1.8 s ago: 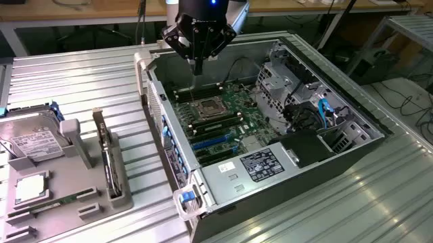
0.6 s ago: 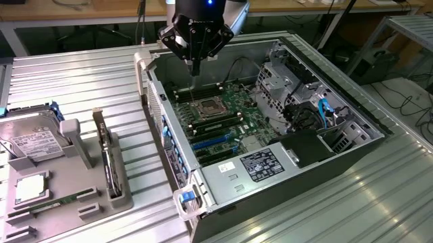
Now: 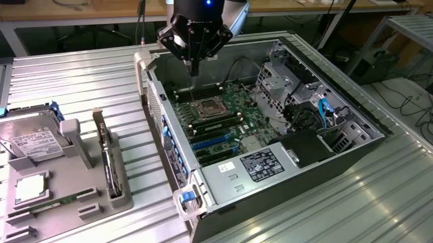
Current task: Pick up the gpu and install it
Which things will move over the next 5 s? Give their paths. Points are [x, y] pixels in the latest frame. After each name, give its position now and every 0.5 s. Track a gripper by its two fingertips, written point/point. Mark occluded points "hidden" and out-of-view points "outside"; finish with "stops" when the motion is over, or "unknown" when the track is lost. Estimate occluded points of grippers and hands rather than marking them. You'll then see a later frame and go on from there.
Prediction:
gripper: [194, 74]/[193, 74] [192, 75]/[192, 75] [191, 75]/[191, 75] [190, 75]/[190, 75] [190, 76]/[189, 76] [189, 76]/[189, 76] [189, 76]/[188, 77] stops

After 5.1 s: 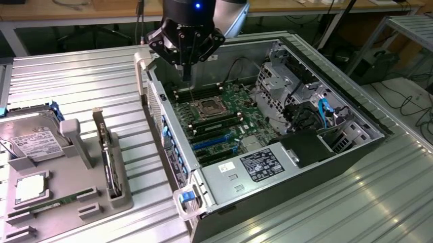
gripper: [186, 79]/[186, 79] [185, 79]/[185, 79] [184, 80]/[184, 80] [183, 81]/[183, 81] [182, 81]/[182, 82] [182, 82]/[181, 82] [181, 83]/[180, 83] [180, 84]/[179, 84] [179, 85]/[178, 86] stops

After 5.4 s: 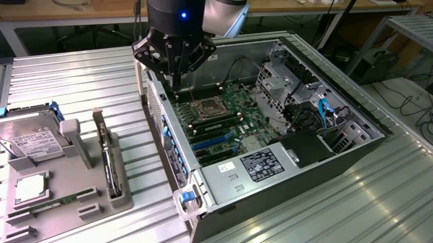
gripper: [176, 88]/[176, 88] [175, 89]/[175, 90] [174, 91]/[174, 91] [173, 92]/[173, 92] [172, 93]/[172, 93] [171, 94]/[171, 94] [170, 95]/[170, 95] [170, 96]/[169, 96] [169, 97]/[168, 97] [168, 99]/[168, 99] [167, 100]/[166, 100]

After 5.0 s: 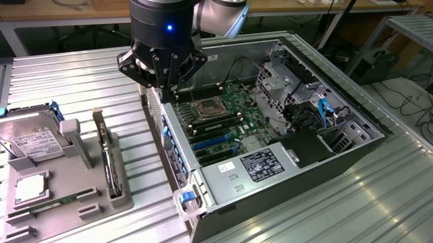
gripper: [167, 100]/[166, 100] [164, 102]/[164, 102] [162, 104]/[161, 104] [160, 105]/[159, 106] [157, 107]/[157, 107] [155, 109]/[154, 109] [152, 111]/[152, 111] [150, 113]/[149, 113] [147, 115]/[147, 115] [144, 117]/[143, 117] [140, 118]/[139, 118]

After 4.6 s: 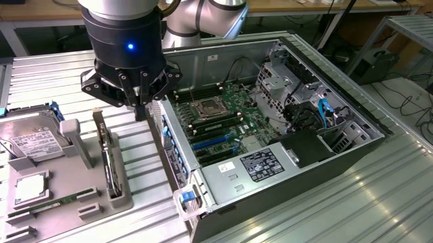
gripper: [143, 117]/[143, 118] [139, 118]/[139, 118] [136, 117]/[136, 117] [135, 117]/[135, 117] [134, 117]/[134, 117] [133, 118]/[133, 118] [132, 118]/[131, 118] [131, 118]/[130, 118] [130, 118]/[130, 118] [129, 118]/[129, 118] [127, 118]/[126, 118]

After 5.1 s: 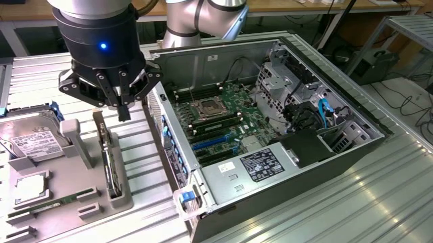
gripper: [125, 117]/[125, 117] [117, 116]/[117, 116] [104, 116]/[104, 116] [93, 117]/[92, 117] [84, 119]/[83, 119] [84, 119]/[83, 119] [84, 119]/[83, 119] [87, 118]/[79, 120] [95, 117]/[72, 121] [102, 114]/[62, 123] [105, 116]/[62, 126]

